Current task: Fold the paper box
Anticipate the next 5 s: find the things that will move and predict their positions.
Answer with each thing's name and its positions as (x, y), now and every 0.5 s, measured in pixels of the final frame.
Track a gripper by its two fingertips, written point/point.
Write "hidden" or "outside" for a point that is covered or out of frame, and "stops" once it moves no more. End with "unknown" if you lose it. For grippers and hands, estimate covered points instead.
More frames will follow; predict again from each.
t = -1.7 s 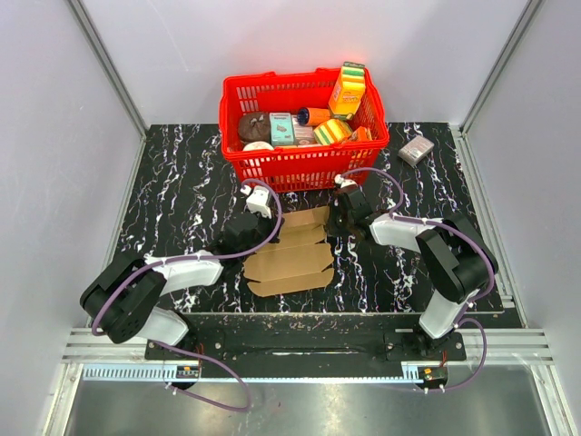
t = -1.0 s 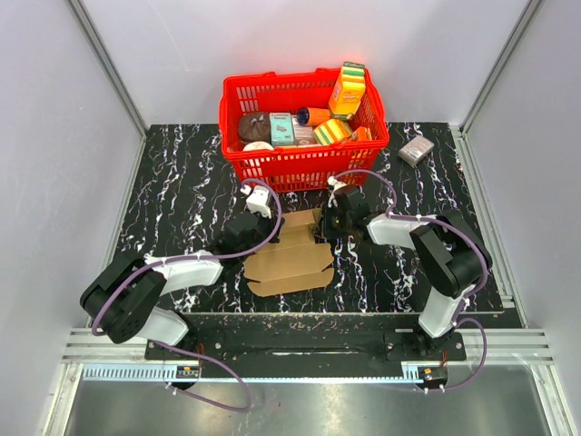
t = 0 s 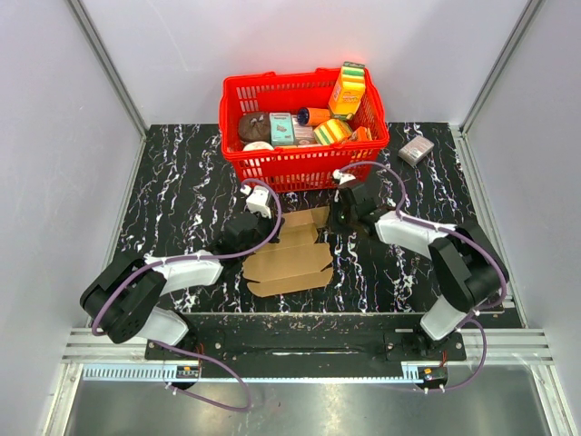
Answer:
right gripper: (326, 230)/(328, 219) (323, 228)/(323, 218) (321, 227)/(319, 217) (321, 228)/(319, 218) (319, 229)/(316, 219) (323, 227)/(318, 218) (339, 225)/(334, 215) (346, 224)/(340, 214) (343, 224)/(336, 214) (340, 224)/(333, 214) (339, 222)/(332, 213)

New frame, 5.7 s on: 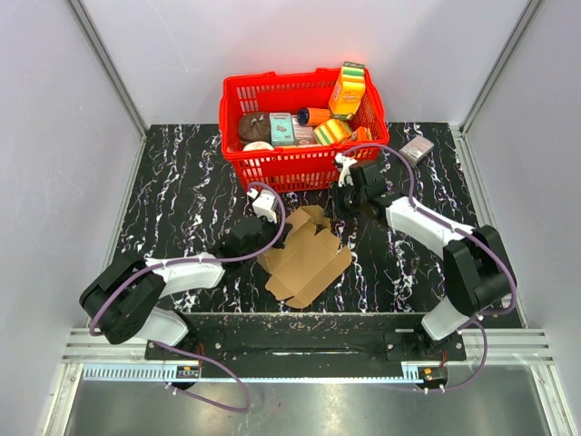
left gripper: (283, 246)/(290, 226) (283, 246)/(290, 226) (283, 246)/(290, 226) (283, 244)/(290, 224) (292, 224)/(302, 202) (293, 229)/(302, 208) (297, 246)/(309, 224) (300, 263)/(316, 241) stops
right gripper: (339, 219)/(332, 210) (338, 228)/(328, 220) (341, 244)/(327, 234) (342, 247)/(329, 241) (343, 247)/(332, 241) (345, 246)/(333, 240) (344, 228)/(335, 219) (342, 208)/(337, 197) (339, 208)/(332, 196) (336, 211)/(327, 203) (341, 218)/(330, 211)

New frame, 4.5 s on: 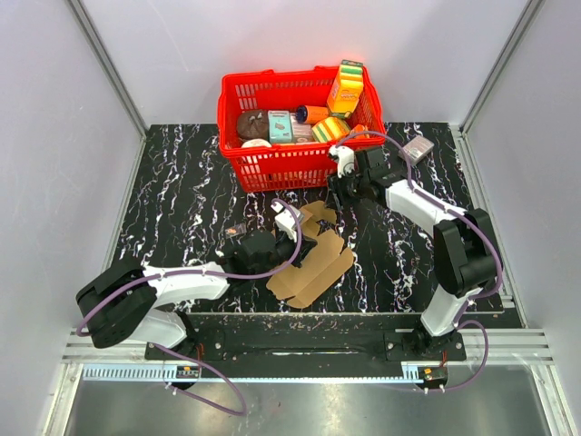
left gripper: (300, 264)/(317, 242) (300, 264)/(317, 242) (301, 265)/(318, 243) (310, 263)/(324, 243) (324, 258)/(334, 242) (325, 258)/(336, 243) (326, 258)/(337, 243) (324, 259)/(334, 242) (317, 258)/(327, 238) (303, 251)/(315, 229) (291, 246)/(301, 224)
right gripper: (336, 211)/(327, 203) (341, 219)/(330, 212) (341, 215)/(330, 205) (343, 215)/(332, 205) (345, 215)/(336, 205) (348, 216)/(339, 206) (349, 220)/(340, 210) (347, 227)/(337, 217) (344, 233)/(334, 224) stops

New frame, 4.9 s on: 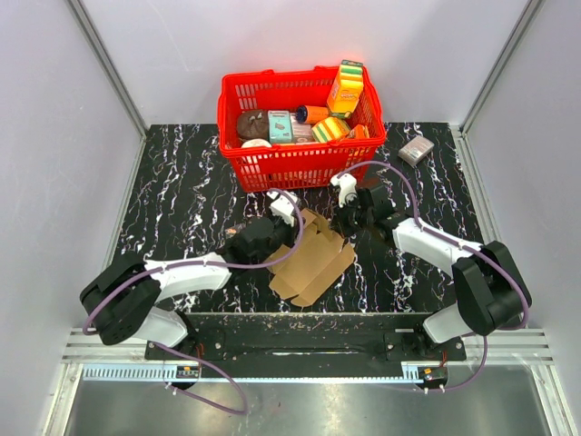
right gripper: (343, 237)/(330, 226) (344, 240)/(330, 229) (343, 242)/(329, 231) (334, 245)/(321, 237) (326, 245)/(312, 239) (325, 246)/(309, 238) (332, 244)/(320, 233) (331, 243)/(323, 232) (328, 243)/(318, 232) (325, 245)/(314, 234) (323, 245)/(309, 233)

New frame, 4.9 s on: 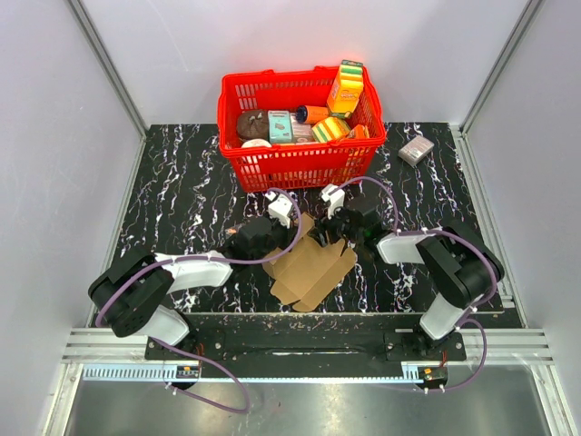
brown cardboard box: (309, 263) (309, 263) (308, 262) (307, 261) (308, 258) (319, 252) (342, 247) (352, 261) (352, 266) stops
left gripper: (288, 248)/(297, 229) (288, 248)/(297, 229) (288, 248)/(298, 229) (287, 246)/(299, 226) (282, 237)/(297, 214) (268, 231)/(284, 204) (252, 242)/(267, 217) (241, 248)/(256, 220) (236, 248)/(251, 220) stops
right gripper: (323, 245)/(309, 233) (324, 245)/(309, 232) (325, 244)/(309, 230) (327, 244)/(311, 229) (331, 238)/(315, 222) (340, 223)/(323, 210) (345, 207)/(330, 197) (341, 221)/(328, 215) (337, 230)/(322, 225) (331, 236)/(316, 232) (327, 240)/(311, 236)

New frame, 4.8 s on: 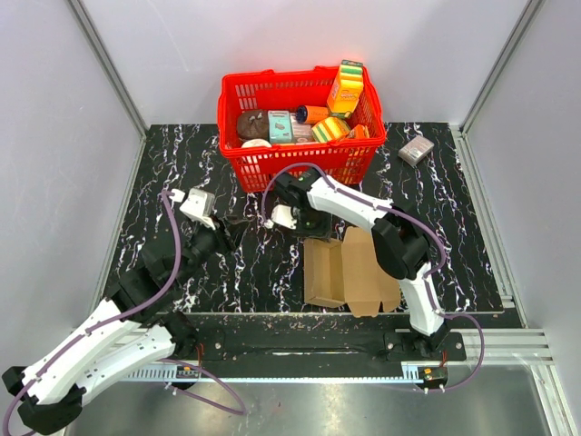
brown cardboard box: (350, 272) (348, 264) (346, 259) (347, 257) (347, 257) (347, 257) (347, 257) (347, 257) (347, 257) (351, 254) (362, 245)
left gripper: (235, 249)/(250, 221) (233, 250)/(247, 222) (233, 250)/(247, 223) (238, 251)/(252, 224) (246, 253)/(259, 227) stops
right gripper: (328, 241)/(312, 237) (324, 238)/(308, 234) (322, 229)/(305, 224) (330, 221)/(315, 214) (339, 240)/(321, 236) (337, 244)/(318, 240) (335, 246)/(317, 244) (335, 250)/(317, 249) (336, 254)/(318, 254) (340, 254)/(321, 254) (340, 257)/(323, 252)

